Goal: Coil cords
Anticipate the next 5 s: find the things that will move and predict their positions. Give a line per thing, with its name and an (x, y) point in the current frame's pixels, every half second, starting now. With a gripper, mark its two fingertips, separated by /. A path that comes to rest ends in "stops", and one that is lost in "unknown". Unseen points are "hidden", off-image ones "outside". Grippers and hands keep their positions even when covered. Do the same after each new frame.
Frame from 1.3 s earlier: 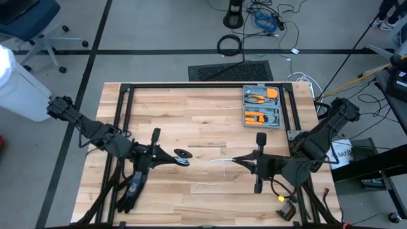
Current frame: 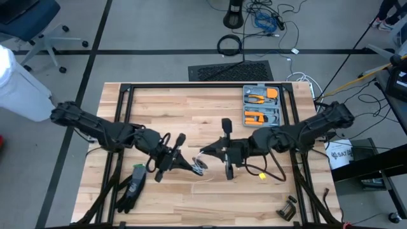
black wire spool: (199, 167) (198, 172) (197, 176) (195, 180) (194, 163) (195, 158) (197, 157) (202, 162) (202, 167) (203, 169) (202, 173)
thin white cord: (200, 167) (200, 169) (200, 171) (200, 172) (199, 168) (201, 167) (202, 168) (203, 171) (202, 172) (200, 173) (199, 175)
robot's left gripper: (192, 169)/(192, 169) (193, 174)/(193, 174) (189, 180)/(189, 180) (187, 182)/(187, 182) (187, 167)/(187, 167) (188, 157)/(188, 157) (191, 158)/(191, 158) (195, 165)/(195, 165) (194, 169)/(194, 169) (195, 169)/(195, 169) (195, 174)/(195, 174)
robot's right gripper: (200, 151)/(200, 151) (194, 147)/(194, 147) (194, 146)/(194, 146) (201, 152)/(201, 152) (211, 161)/(211, 161) (219, 169)/(219, 169) (214, 166)/(214, 166) (208, 161)/(208, 161) (199, 160)/(199, 160) (196, 160)/(196, 160) (193, 157)/(193, 157)

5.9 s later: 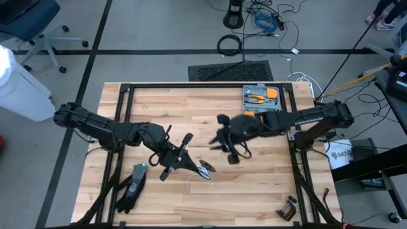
black wire spool: (205, 169) (203, 164) (201, 163) (202, 160) (202, 155) (199, 152) (194, 152) (193, 156) (193, 157) (192, 161) (190, 163)
thin white cord: (200, 174) (197, 171) (195, 170) (196, 168) (198, 164) (198, 167) (196, 173) (196, 174) (195, 174) (196, 175) (198, 177)
robot's left gripper: (198, 171)/(198, 171) (194, 168)/(194, 168) (194, 165)/(194, 165) (194, 164)/(194, 164) (196, 160)/(196, 160) (190, 154)/(190, 154) (187, 156)/(187, 156) (186, 159)/(186, 160) (186, 160)/(186, 160) (186, 161)/(186, 161) (181, 170)/(181, 170)
robot's right gripper: (209, 149)/(208, 144) (216, 177)/(215, 172) (208, 171)/(207, 166) (195, 165)/(195, 159) (201, 171)/(201, 170) (215, 175)/(215, 174) (196, 162)/(196, 158) (190, 166)/(189, 161) (184, 171)/(183, 166) (186, 170)/(186, 170) (206, 176)/(206, 176)

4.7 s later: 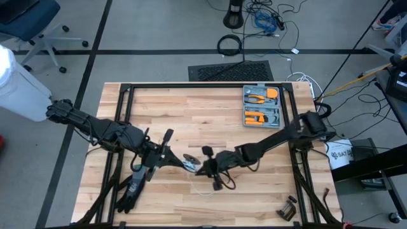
black wire spool: (191, 163) (190, 163) (190, 164) (191, 165) (196, 174) (197, 178) (198, 182) (194, 177) (195, 169) (195, 161) (196, 159)
thin white cord: (196, 176) (200, 177) (202, 177) (203, 176) (204, 174) (204, 176) (203, 180) (202, 181) (201, 178) (201, 174) (198, 172)
robot's left gripper: (184, 165)/(184, 165) (181, 170)/(181, 170) (184, 162)/(184, 162) (183, 166)/(183, 166) (189, 175)/(189, 175) (192, 178)/(191, 178) (190, 183)/(190, 183) (186, 178)/(186, 178) (187, 170)/(187, 170) (189, 162)/(189, 162) (190, 161)/(190, 161)
robot's right gripper: (194, 174)/(194, 174) (212, 178)/(212, 178) (225, 195)/(225, 195) (221, 185)/(221, 185) (211, 165)/(211, 165) (199, 157)/(199, 157) (194, 159)/(194, 159) (199, 168)/(199, 168) (207, 175)/(207, 175) (211, 175)/(211, 175) (216, 183)/(216, 179)

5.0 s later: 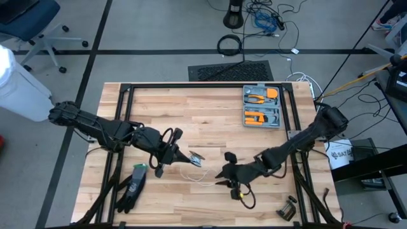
black wire spool: (196, 159) (196, 158) (197, 157) (197, 156) (195, 159) (192, 162) (193, 166) (196, 172) (198, 175) (198, 180) (197, 184)
thin white cord: (198, 172) (195, 172) (193, 170) (193, 169) (198, 173) (205, 178) (205, 178) (203, 176) (200, 175) (197, 176) (195, 178)
robot's left gripper: (190, 161)/(190, 161) (190, 160)/(190, 160) (191, 159)/(191, 159) (191, 159)/(191, 159) (188, 161)/(188, 161) (185, 162)/(185, 162) (184, 168)/(184, 168) (189, 172)/(189, 172) (189, 178)/(189, 178) (191, 179)/(191, 179) (189, 184)/(189, 184)
robot's right gripper: (216, 183)/(216, 179) (202, 186)/(202, 181) (196, 186)/(196, 181) (195, 183)/(195, 181) (207, 186)/(207, 186) (226, 188)/(226, 188) (225, 183)/(225, 183) (217, 172)/(217, 172) (206, 161)/(206, 161) (200, 154)/(200, 154) (194, 147)/(194, 147)

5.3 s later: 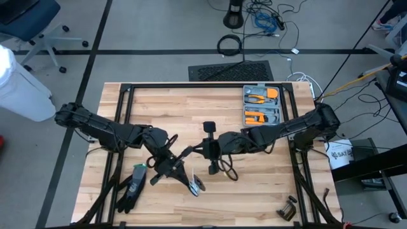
black wire spool: (196, 185) (195, 188) (190, 183) (189, 176) (190, 169) (191, 166) (193, 166) (196, 171) (199, 174) (200, 176) (199, 178)
thin white cord: (193, 179) (191, 182) (190, 182) (192, 179) (196, 175) (197, 173) (196, 171) (197, 171) (197, 174) (197, 176) (196, 178)
robot's left gripper: (188, 185)/(188, 185) (187, 187)/(187, 187) (181, 186)/(181, 186) (179, 179)/(179, 179) (183, 169)/(183, 169) (184, 165)/(184, 165) (186, 167)/(186, 167) (190, 172)/(190, 172) (192, 175)/(192, 175) (192, 177)/(192, 177) (190, 180)/(190, 180)
robot's right gripper: (191, 149)/(191, 149) (189, 153)/(189, 153) (200, 162)/(200, 162) (208, 176)/(208, 176) (215, 189)/(215, 189) (217, 191)/(217, 191) (205, 179)/(205, 179) (197, 163)/(197, 163) (192, 163)/(192, 163) (189, 164)/(189, 164) (193, 165)/(193, 165)

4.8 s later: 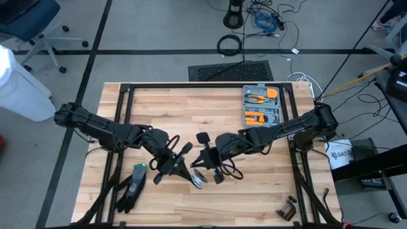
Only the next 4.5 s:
black wire spool: (199, 178) (198, 177) (196, 177) (196, 177) (199, 174) (199, 173) (199, 171) (194, 167) stops
robot's left gripper: (191, 180)/(191, 180) (189, 179)/(189, 179) (188, 179)/(188, 179) (188, 177)/(188, 177) (191, 175)/(191, 175) (191, 174)/(191, 174) (192, 173)/(192, 173) (185, 169)/(185, 169) stops
robot's right gripper: (190, 164)/(190, 164) (197, 165)/(197, 165) (200, 160)/(199, 154) (207, 181)/(206, 174) (195, 179)/(196, 172) (190, 180)/(191, 173) (192, 178)/(192, 178) (209, 192)/(209, 192) (211, 176)/(211, 176) (221, 190)/(221, 190)

